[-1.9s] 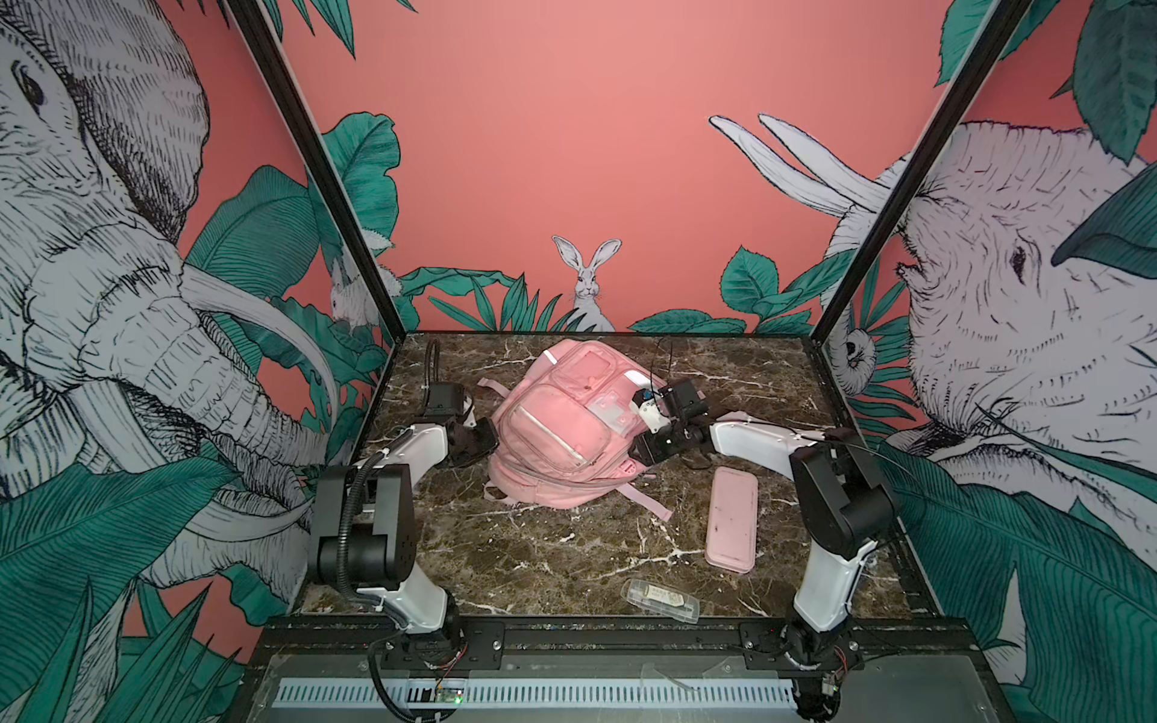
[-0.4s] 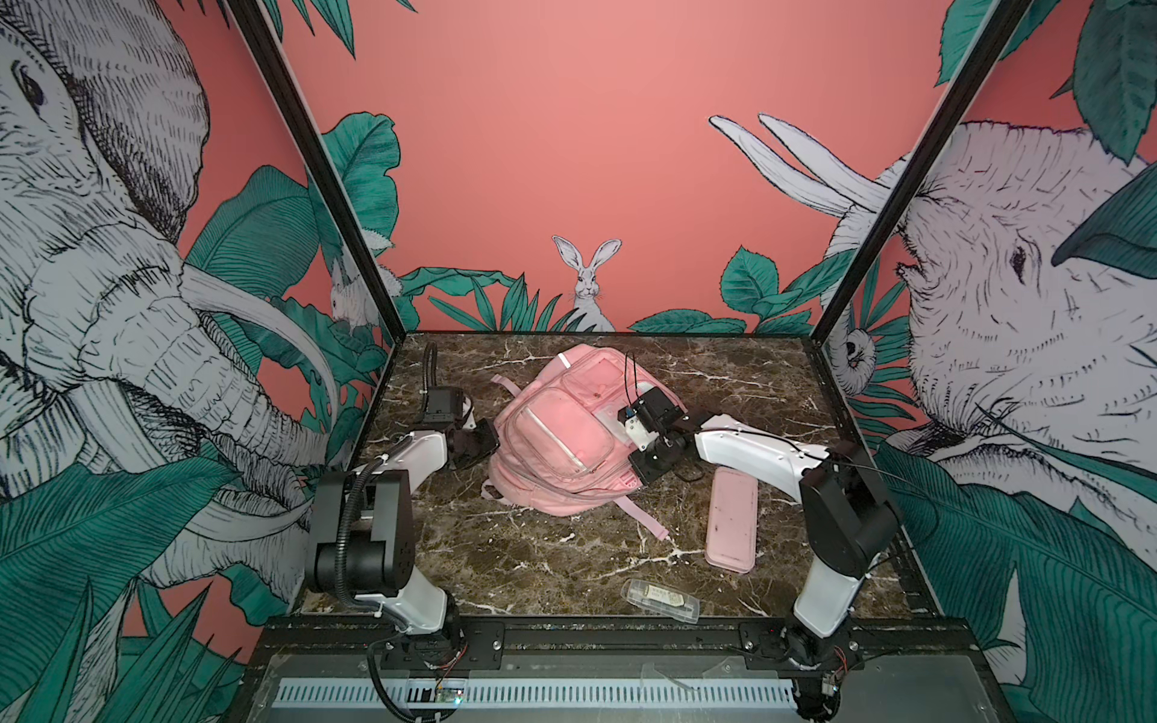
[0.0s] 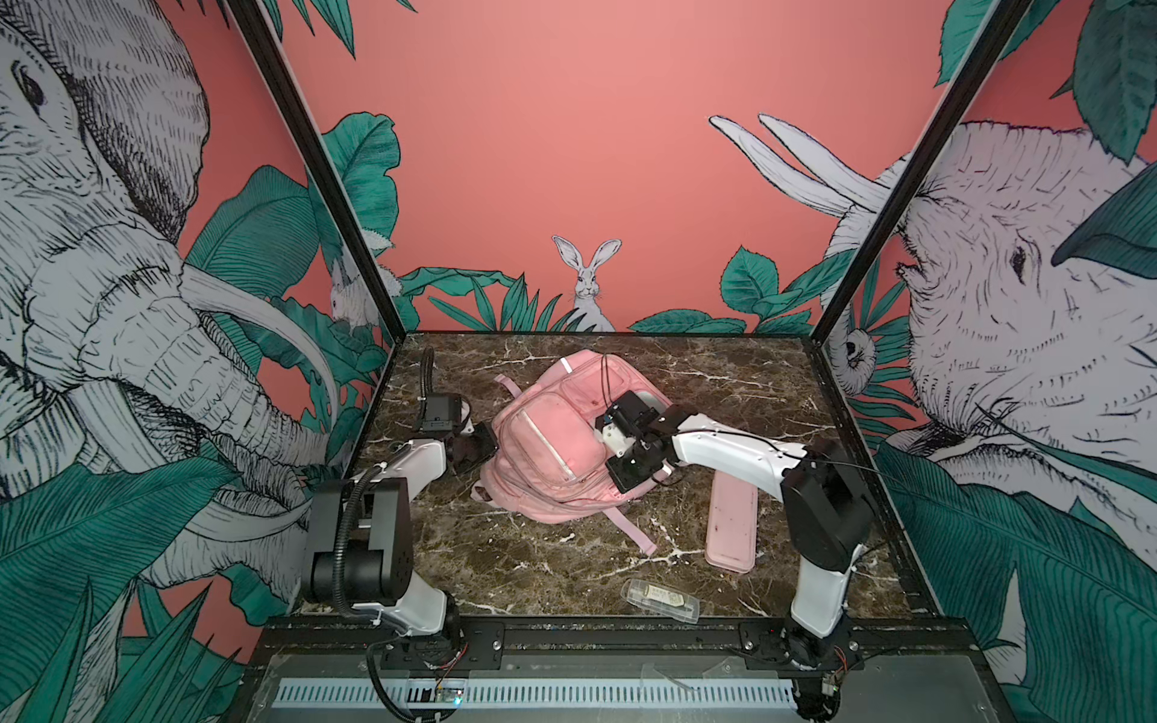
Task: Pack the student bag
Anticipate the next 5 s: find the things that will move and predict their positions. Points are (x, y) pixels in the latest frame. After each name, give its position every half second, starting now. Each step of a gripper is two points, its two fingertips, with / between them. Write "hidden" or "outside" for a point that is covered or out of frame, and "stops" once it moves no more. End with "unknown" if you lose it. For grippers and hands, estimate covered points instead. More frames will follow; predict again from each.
pink backpack: (568, 437) (569, 445) (568, 439) (529, 423) (540, 419) (555, 415) (567, 414) (571, 414) (581, 414) (588, 415) (591, 417)
left gripper: (494, 437)/(495, 445) (497, 439)/(499, 446) (495, 445)/(497, 452) (502, 465)/(505, 473) (529, 466)/(533, 474) (540, 459)/(543, 466) (535, 454)/(538, 461) (544, 454)/(546, 461) (551, 451)/(554, 458) (545, 438)/(548, 446) (531, 428)/(535, 436)
right gripper: (611, 472)/(616, 479) (550, 501)/(555, 508) (550, 484)/(555, 492) (566, 459)/(571, 466) (560, 469)/(565, 476) (592, 460)/(597, 467) (618, 454)/(622, 461) (609, 458)/(613, 466) (588, 469)/(594, 476) (576, 473)/(581, 480) (582, 478)/(587, 485)

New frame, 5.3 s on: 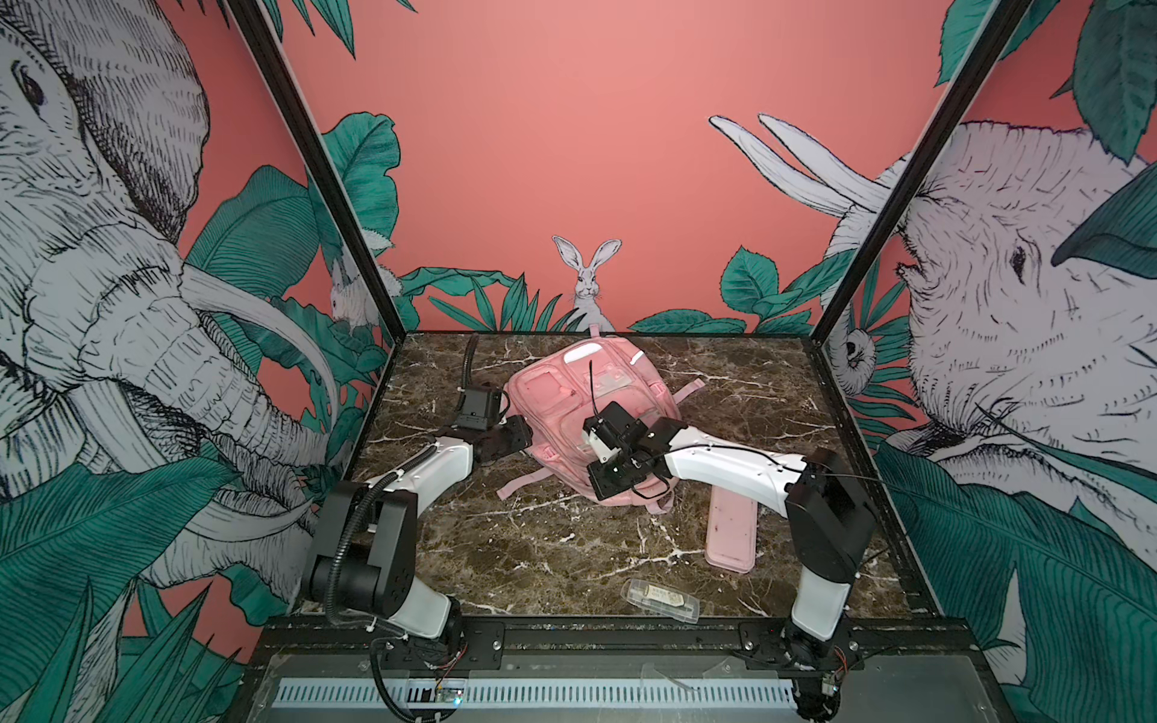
left gripper: (528, 428)/(532, 436) (524, 423)/(528, 430) (518, 425)/(522, 433) (515, 431)/(518, 438) (515, 434)/(517, 441) (515, 434)/(517, 441) (515, 434)/(517, 441) (518, 412)/(522, 431) (568, 412)/(569, 438) (657, 444)/(649, 470) (720, 483)/(709, 506)
right gripper: (593, 483)/(597, 490) (601, 480)/(606, 487) (583, 478)/(589, 485) (553, 466)/(558, 474) (531, 450)/(535, 457) (528, 448)/(532, 456) (555, 443)/(562, 467) (642, 443)/(646, 469) (704, 453)/(703, 479) (730, 466)/(725, 490) (739, 479)/(732, 501)

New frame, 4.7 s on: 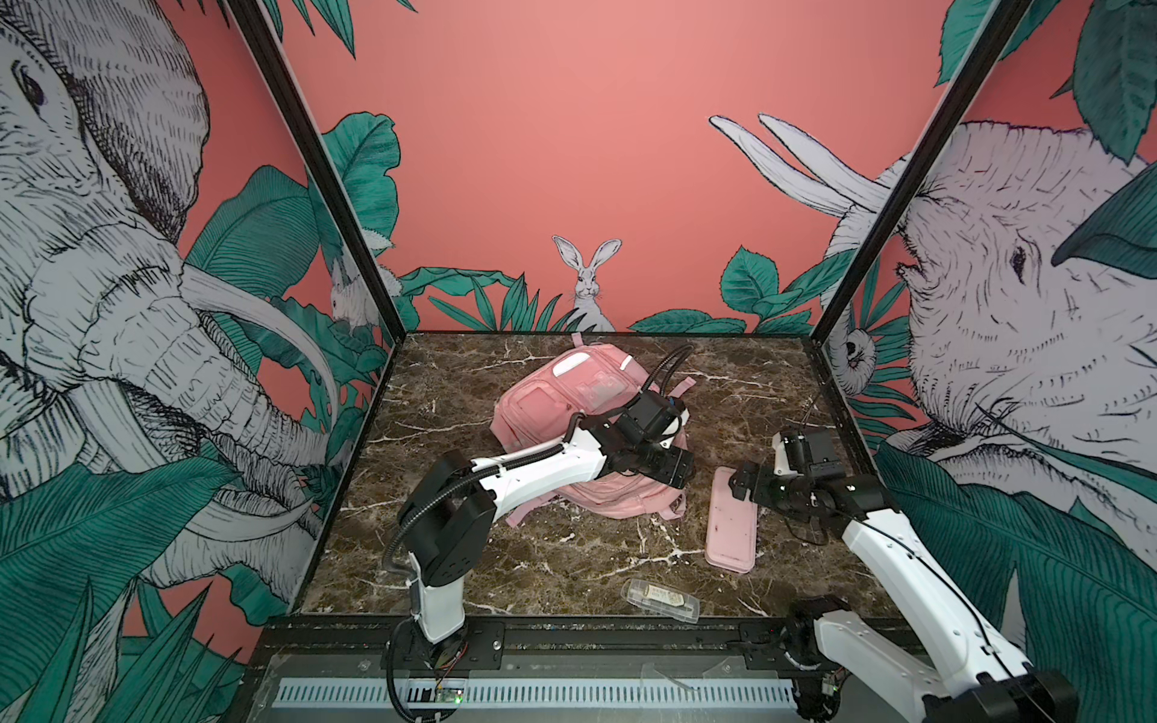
pink pencil case: (732, 519) (732, 519) (732, 519) (732, 519) (730, 518) (727, 515) (727, 509) (727, 509) (728, 509) (736, 502) (750, 480)
left gripper: (694, 461)/(683, 486) (721, 488)/(711, 511) (722, 495)/(714, 519) (721, 494)/(713, 518) (719, 490)/(709, 514) (715, 484)/(704, 507) (710, 484)/(699, 507) (708, 489)/(697, 513) (708, 488)/(697, 513) (713, 484)/(701, 508) (704, 473)/(691, 495)
right gripper: (736, 470)/(730, 493) (739, 485)/(732, 506) (739, 496)/(731, 516) (737, 498)/(729, 515) (731, 497)/(726, 511) (726, 496)/(723, 509) (721, 493)/(725, 504) (720, 497)/(725, 508) (722, 502)/(726, 513) (729, 497)/(732, 508) (741, 475)/(745, 486)

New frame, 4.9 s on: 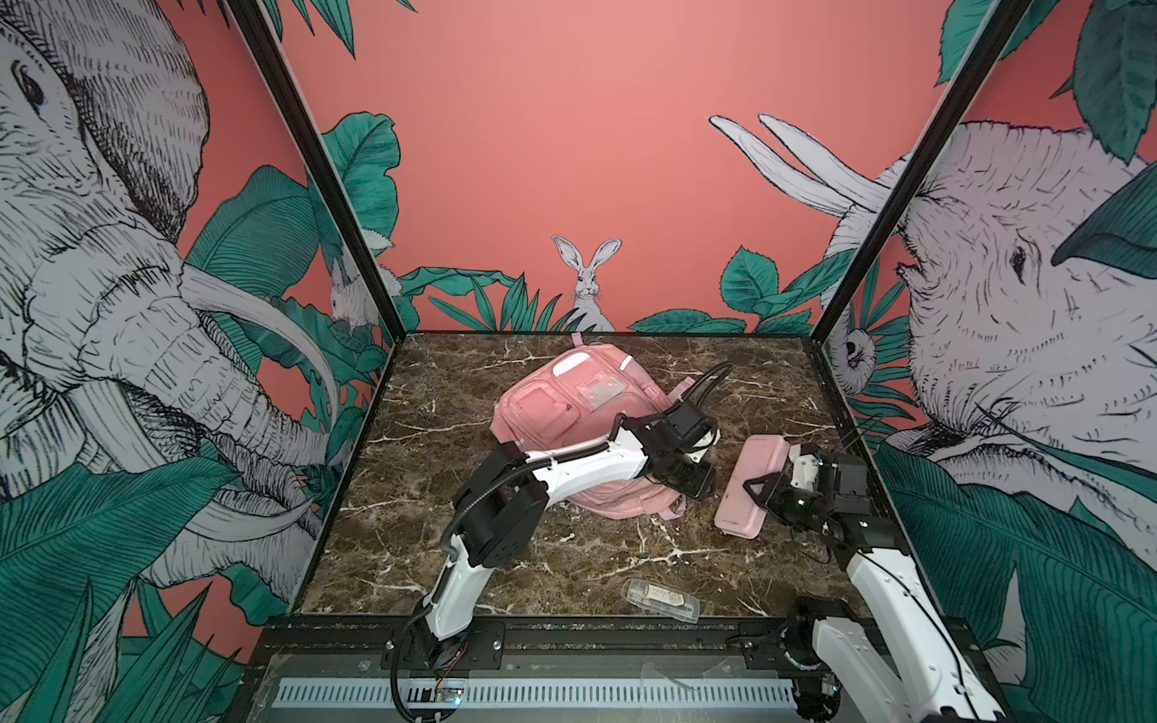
pink pencil case: (752, 486) (743, 457) (716, 450) (702, 448) (700, 446) (675, 444) hidden hidden hidden hidden hidden
left gripper: (714, 477)/(701, 499) (663, 457)/(651, 479) (652, 473)/(639, 488) (643, 474)/(634, 483) (636, 457)/(629, 465) (623, 432)/(619, 439) (620, 420)/(616, 427) stops
right gripper: (743, 481)/(747, 492) (734, 454)/(739, 465) (708, 446)/(714, 457) (695, 443)/(700, 454) (692, 443)/(698, 454) (668, 440)/(674, 451) (642, 431)/(646, 442) (622, 423)/(625, 435) (620, 427)/(625, 443) (629, 425)/(636, 447) (631, 428)/(637, 452)

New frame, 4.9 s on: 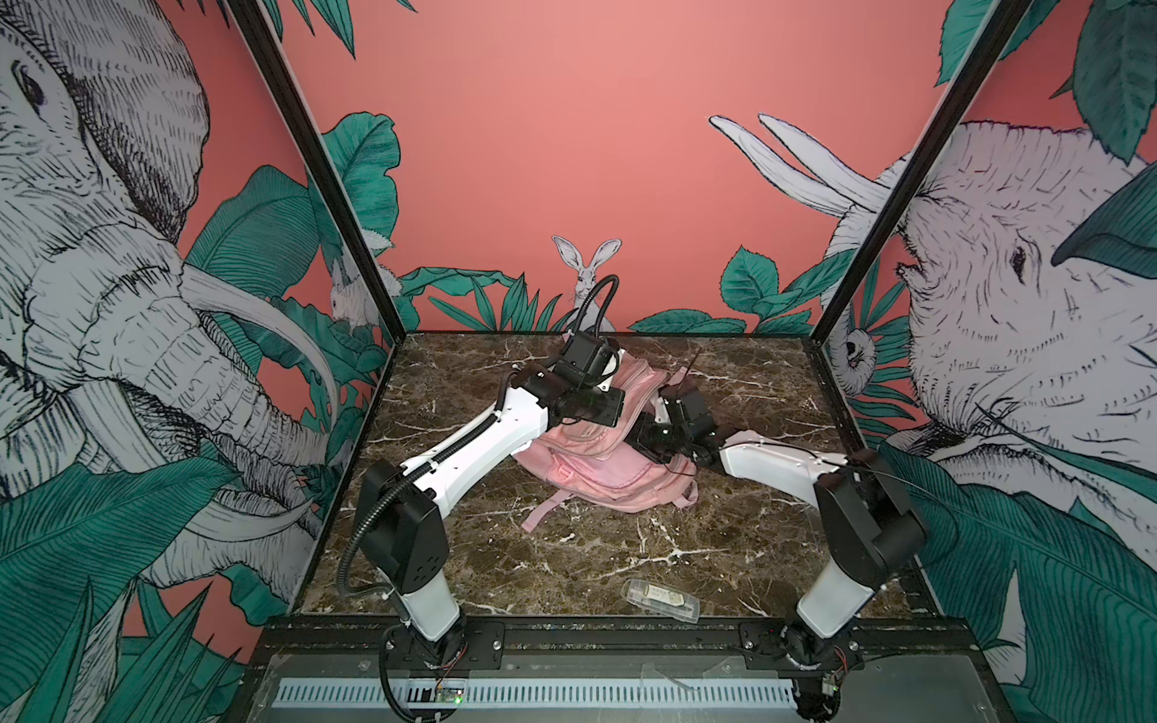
left gripper: (618, 412)/(615, 419) (607, 418)/(602, 436) (597, 425)/(589, 452) (515, 436)/(519, 461) (522, 442)/(526, 459) (523, 448)/(525, 458) (523, 453)/(524, 460) stops
right gripper: (627, 425)/(634, 448) (644, 443)/(647, 467) (660, 461)/(660, 486) (586, 472)/(589, 495) (564, 484)/(567, 500) (576, 481)/(580, 491) (567, 479)/(571, 486) (562, 478)/(565, 485) stops

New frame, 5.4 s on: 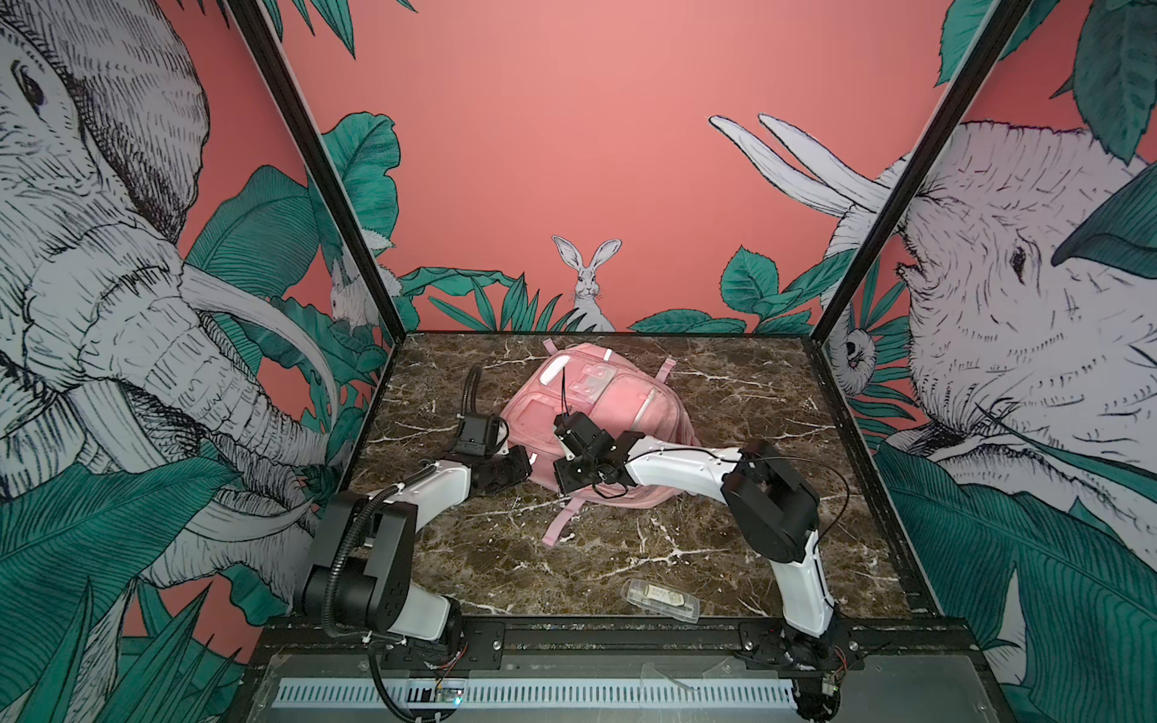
left gripper: (528, 457)/(530, 465) (524, 452)/(528, 459) (520, 438)/(524, 445) (520, 428)/(523, 436) (536, 442)/(539, 450) (546, 455)/(549, 462) (542, 447)/(545, 455) (540, 432)/(543, 439) (538, 416)/(541, 424) (539, 422)/(543, 429) (543, 442)/(546, 449)
right gripper: (557, 475)/(560, 483) (582, 486)/(586, 493) (602, 488)/(606, 495) (613, 491)/(617, 498) (588, 493)/(592, 501) (570, 495)/(575, 502) (569, 497)/(575, 504) (574, 495)/(579, 502) (579, 494)/(584, 501) (573, 490)/(578, 497) (561, 484)/(566, 492)

